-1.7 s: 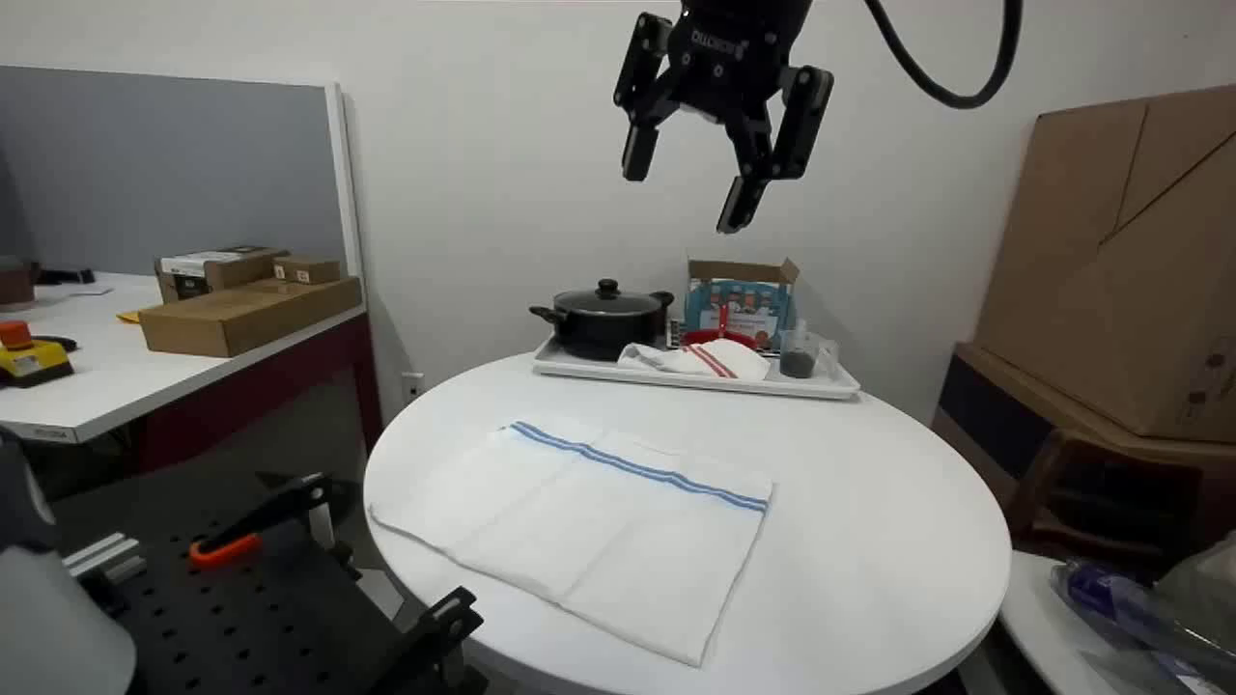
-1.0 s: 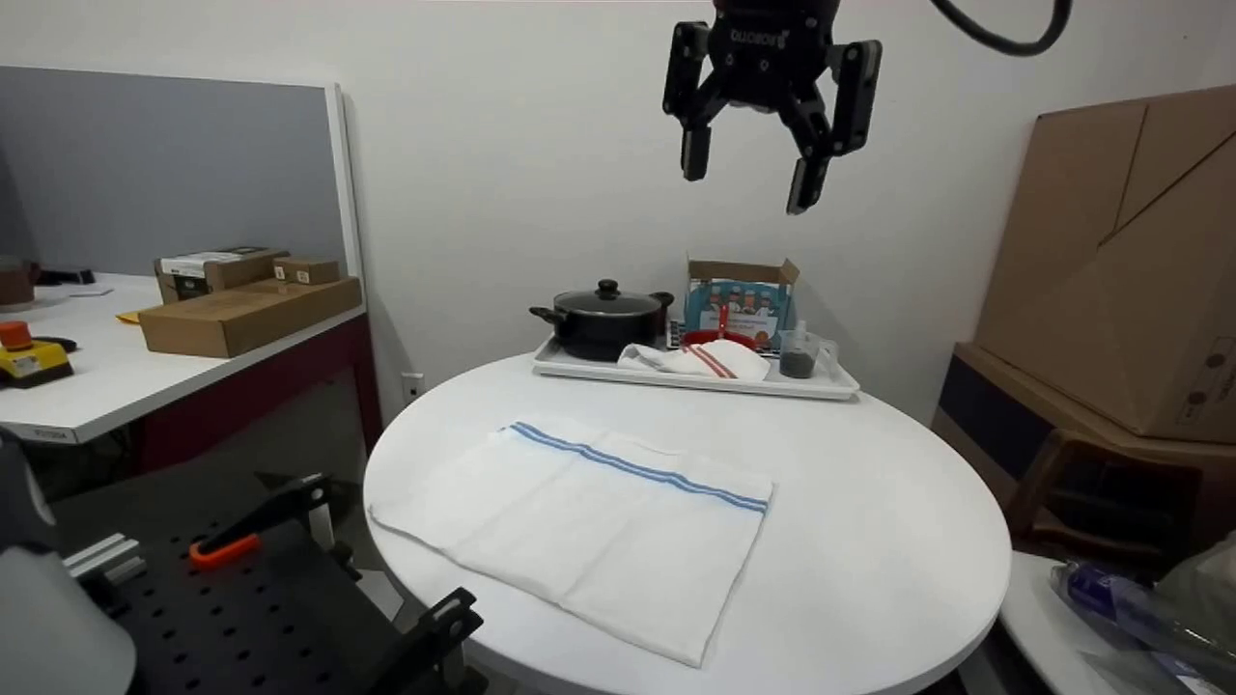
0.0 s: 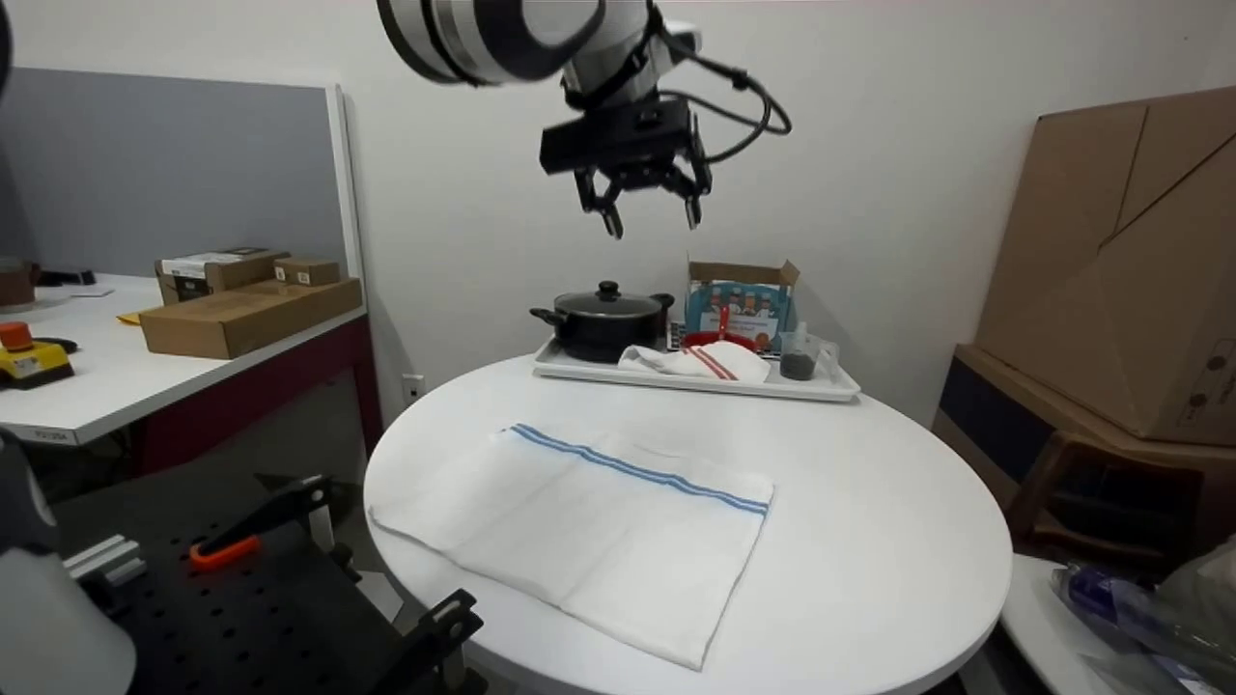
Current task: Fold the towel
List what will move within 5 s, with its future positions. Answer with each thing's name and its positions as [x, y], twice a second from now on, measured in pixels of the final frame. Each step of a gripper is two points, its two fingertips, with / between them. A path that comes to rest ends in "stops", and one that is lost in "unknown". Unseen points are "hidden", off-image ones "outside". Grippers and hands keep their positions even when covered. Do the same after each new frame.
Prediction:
gripper: [691, 222]/[623, 232] [743, 280]/[680, 298] [800, 368]/[735, 384] [803, 410]/[740, 423] [790, 441]/[729, 451] [800, 463]/[738, 469] [775, 482]/[745, 484] [758, 478]/[750, 478] [753, 464]/[745, 465] [743, 446]/[736, 446] [711, 427]/[703, 427]

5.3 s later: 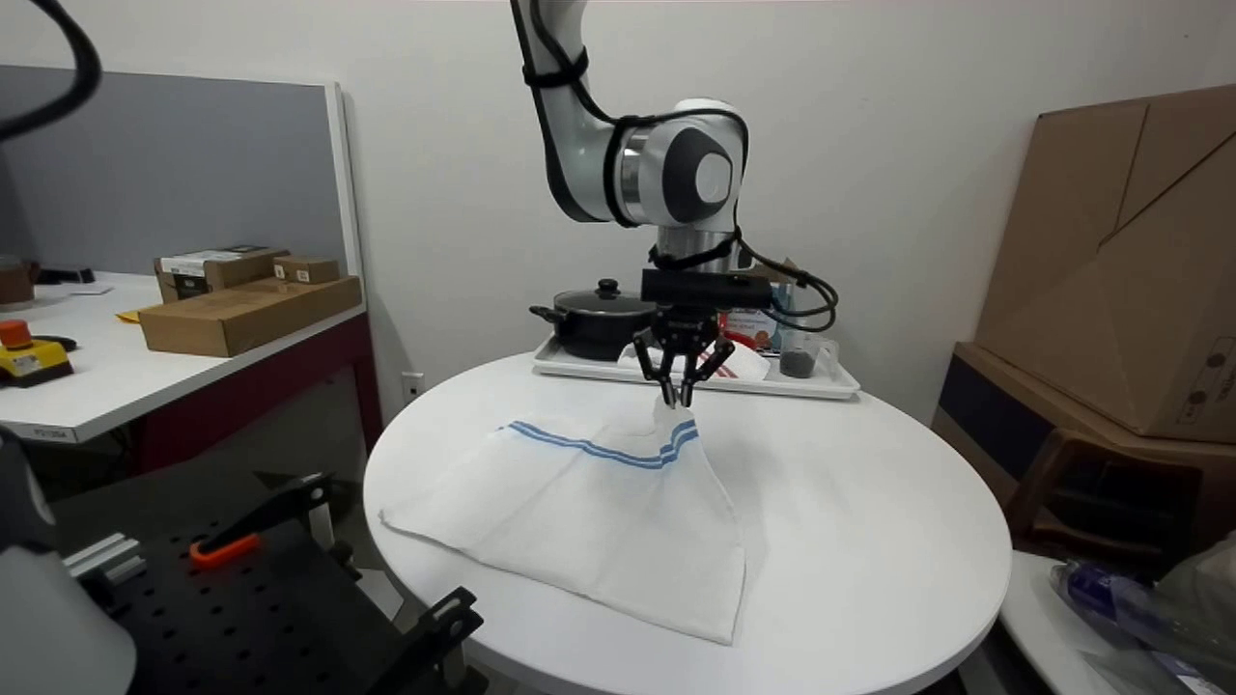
white towel with blue stripes: [583, 512] [567, 512] [567, 515] [556, 505] [549, 491] [547, 479] [547, 479] [548, 479] [553, 465] [558, 451] [562, 442]
gripper: [683, 409]/[675, 409] [632, 386]/[624, 384] [631, 405]/[625, 402] [623, 394]/[617, 391] [618, 354]/[613, 351] [614, 354]/[610, 352] [612, 359]/[608, 357] [613, 358]/[610, 356] [638, 332]/[636, 330] [626, 318]/[625, 317] [595, 313]/[595, 312]

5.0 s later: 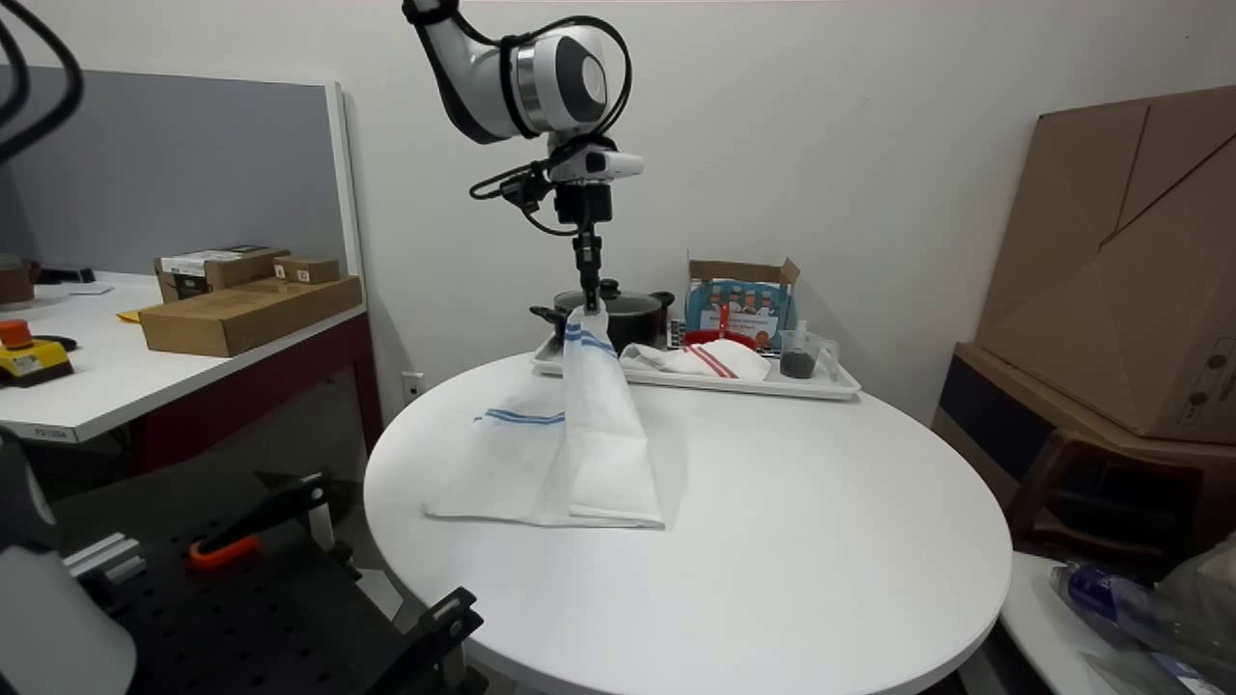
gripper: [595, 313]/[595, 312] [592, 323]/[594, 317] [592, 301]/[586, 286] [541, 333]/[513, 320] [529, 353]/[477, 346] [512, 385]/[444, 393] [486, 421]/[407, 447] [470, 438]/[396, 484] [464, 452]/[395, 504] [460, 494]/[387, 542] [456, 504]/[383, 545]

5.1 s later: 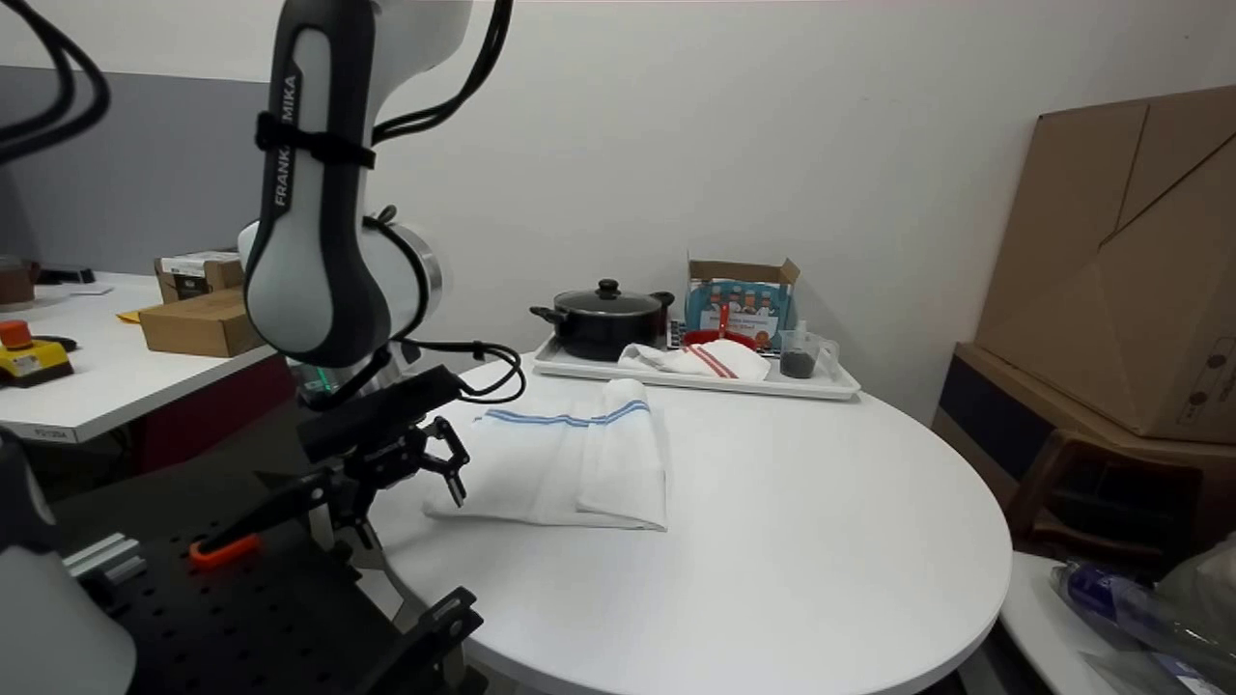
white towel with blue stripes: [562, 463] [563, 463] [563, 463] [564, 463] [574, 459] [589, 450] [605, 455] [614, 486] stops
gripper: [456, 501]/[383, 542] [465, 483]/[398, 521] [459, 485]/[420, 509] [442, 497]/[440, 498] [501, 450]/[499, 450] [580, 381]/[578, 381] [650, 426]/[648, 426] [660, 524]/[654, 522] [646, 489]/[618, 475] [674, 353]/[631, 338] [687, 300]/[642, 286]

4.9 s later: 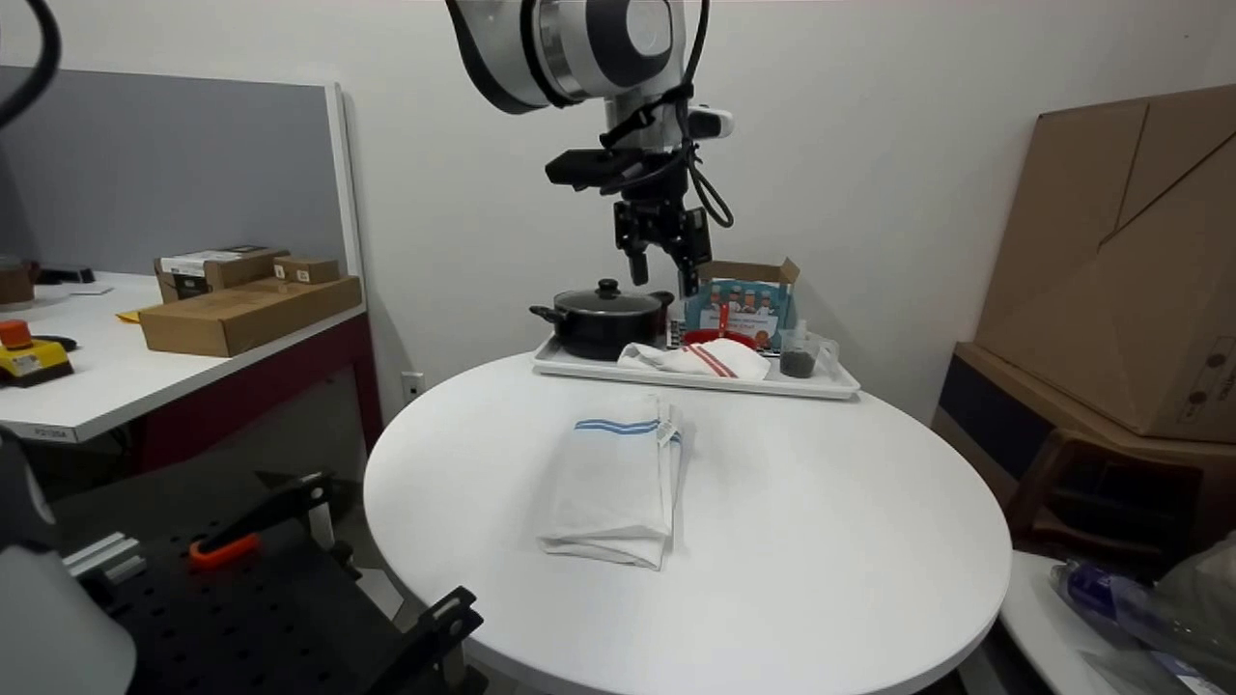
gripper: [689, 299]/[644, 285] [690, 338]/[643, 322] [692, 427]/[647, 405] [673, 502]/[636, 471] [678, 474]/[630, 444] [701, 414]/[645, 386] [706, 493]/[662, 450] [630, 524]/[601, 480] [616, 567]/[593, 520] [609, 577]/[590, 536] [601, 559]/[595, 544]

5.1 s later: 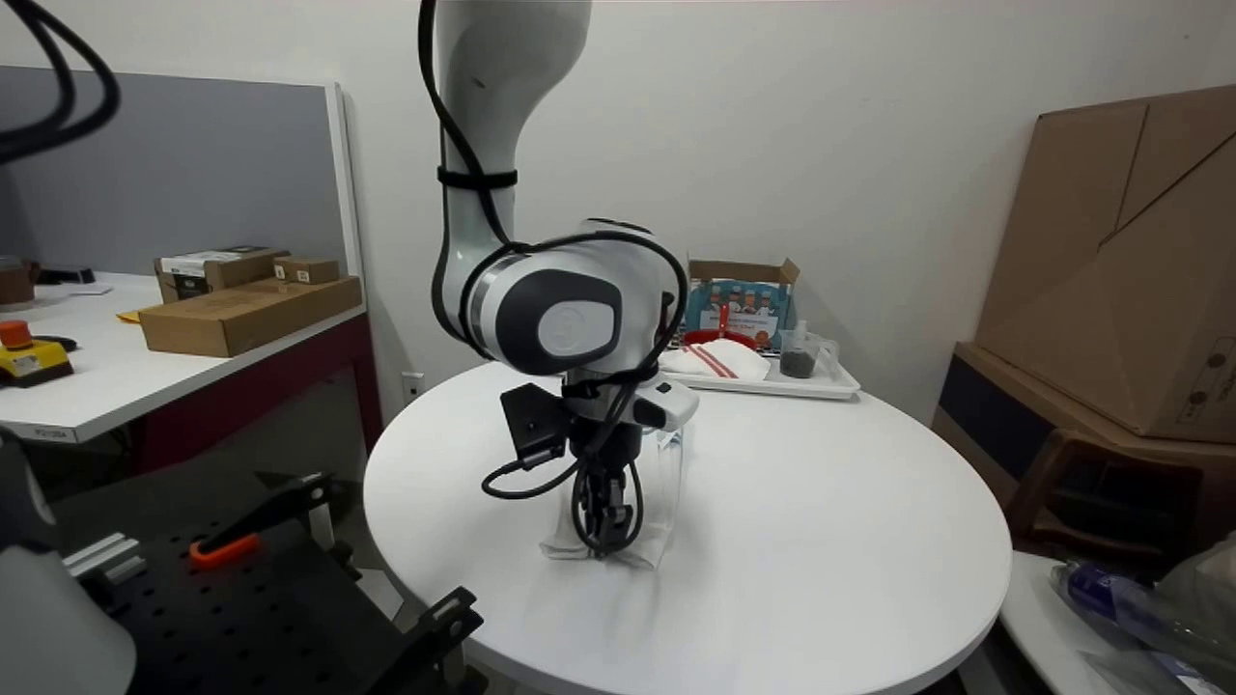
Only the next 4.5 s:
white towel with blue stripes: [614, 488] [605, 499] [605, 475] [608, 404] [608, 386] [603, 409] [609, 428] [615, 436] stops
gripper: [601, 556]/[596, 545] [582, 564]/[579, 558] [586, 496]/[584, 490] [597, 346]/[595, 341] [596, 327]/[594, 322] [585, 357]/[583, 353] [610, 376]/[607, 372] [626, 385]/[624, 382] [621, 390]/[618, 387] [630, 410]/[615, 396]

